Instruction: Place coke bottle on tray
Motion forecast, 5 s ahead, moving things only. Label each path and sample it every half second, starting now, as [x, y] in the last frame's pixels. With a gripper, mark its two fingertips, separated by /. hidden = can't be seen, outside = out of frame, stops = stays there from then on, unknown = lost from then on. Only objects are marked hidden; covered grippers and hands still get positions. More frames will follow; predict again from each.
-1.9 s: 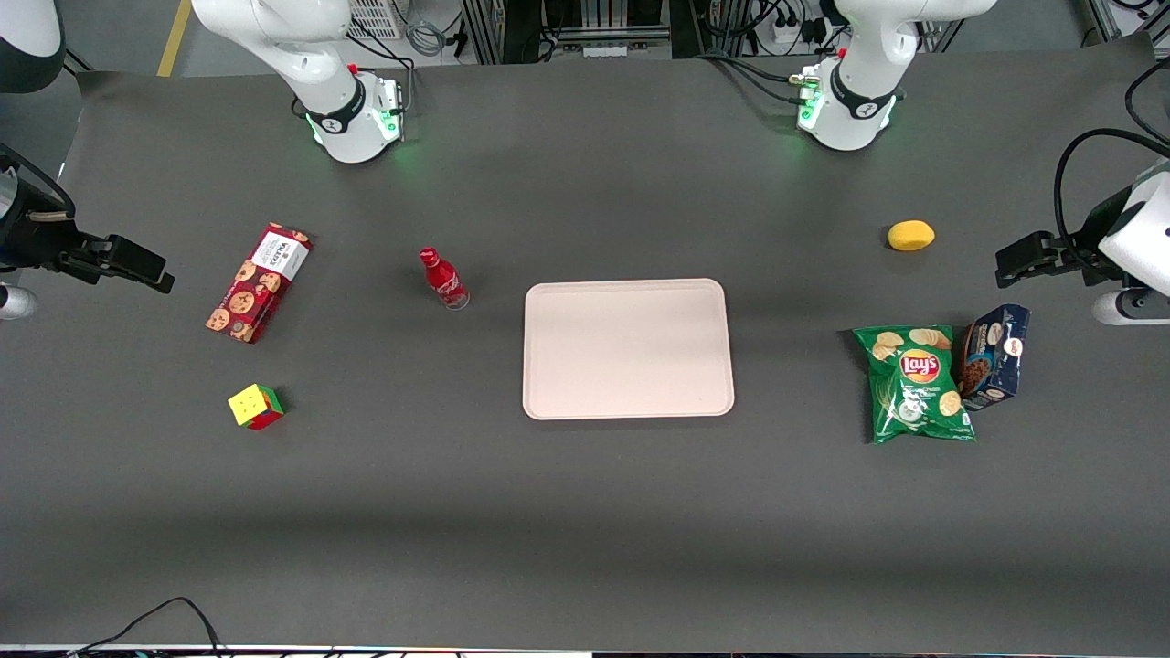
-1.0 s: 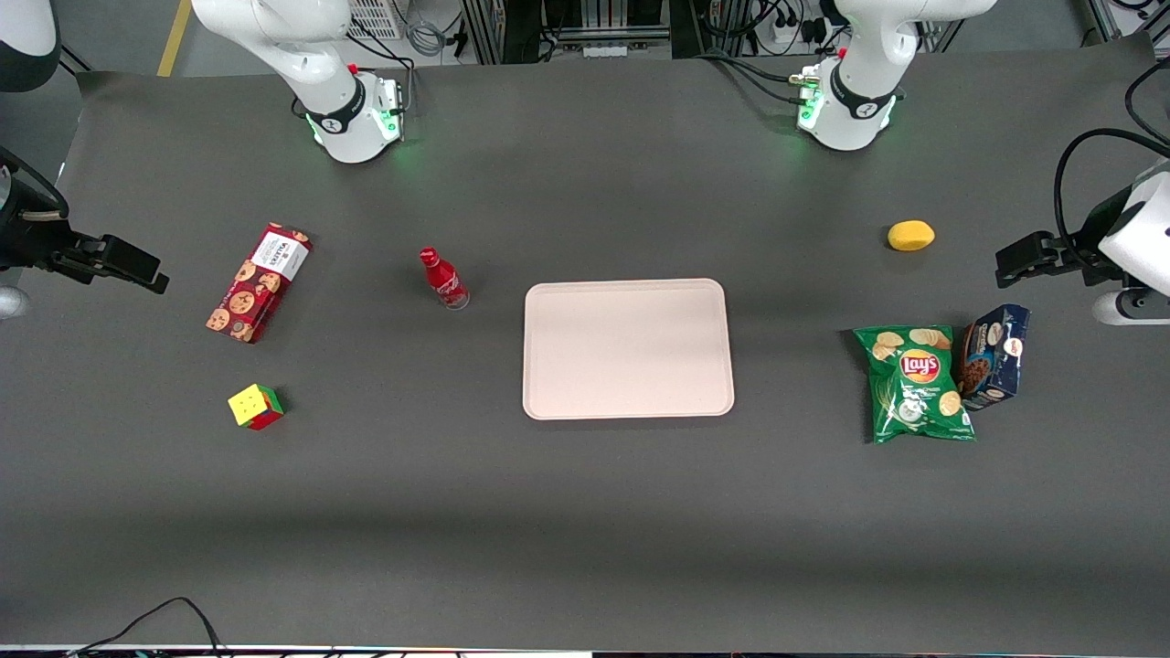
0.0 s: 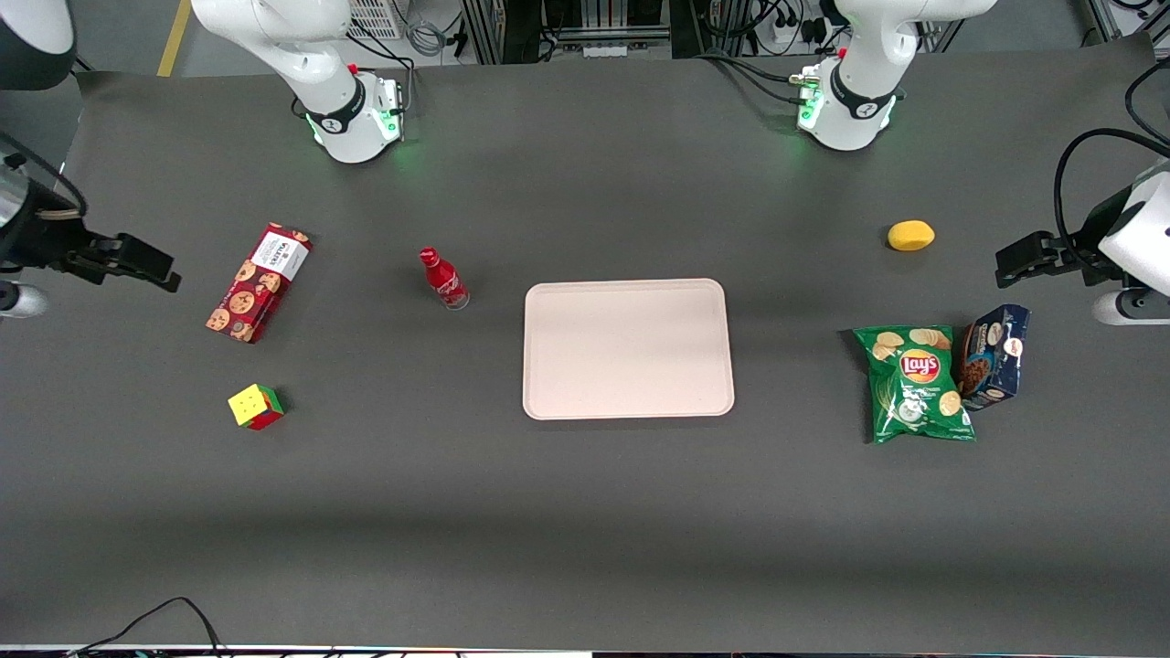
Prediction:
red coke bottle: [442, 278] [442, 278] [442, 278] [442, 278] [442, 278] [442, 278] [442, 278] [442, 278] [441, 276] [428, 259] [415, 243]
gripper: [107, 279]/[175, 287] [246, 248]/[319, 235] [336, 213]/[405, 195] [384, 266]/[441, 252] [393, 271]/[445, 258] [402, 262]/[452, 248] [406, 265]/[455, 251] [414, 267]/[453, 256] [423, 266]/[444, 260] [425, 266]/[442, 262] [392, 237]/[412, 231]

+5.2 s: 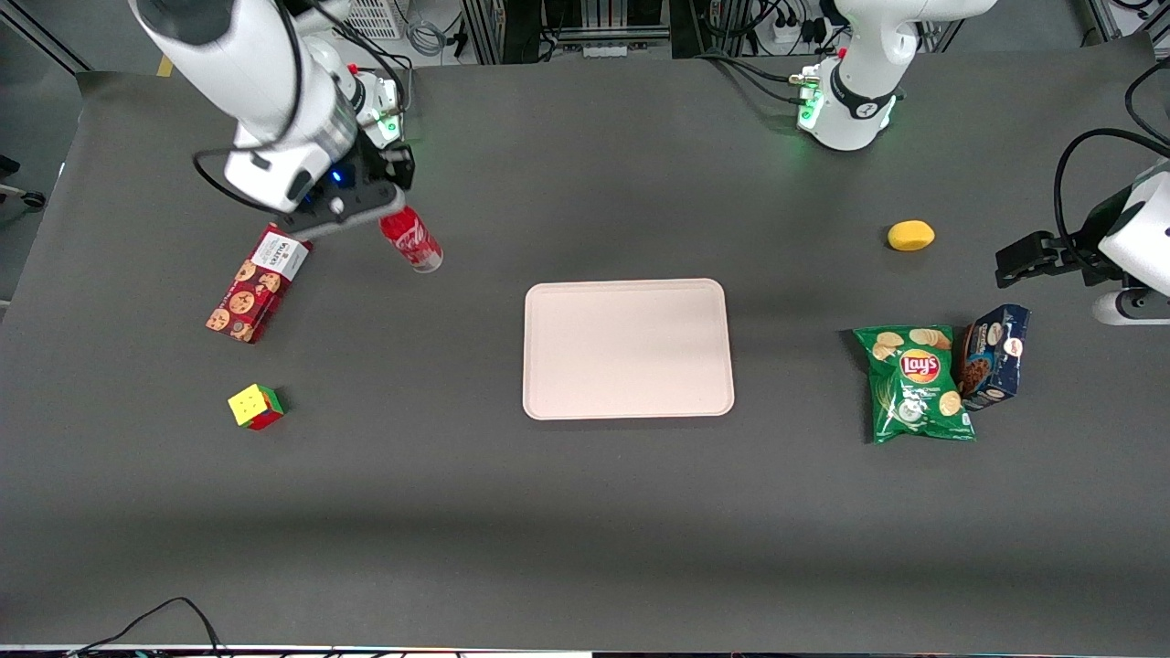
red coke bottle: [409, 236] [432, 223] [527, 239] [546, 295] [544, 302] [542, 308] stops
gripper: [375, 207]/[397, 200] [395, 190]/[418, 184] [509, 212]/[530, 208] [533, 276]/[552, 272] [536, 296]/[554, 293] [533, 301]/[550, 298] [522, 303]/[557, 298] [513, 306]/[567, 297] [403, 287]/[471, 277] [208, 270]/[279, 267] [104, 277]/[169, 290]

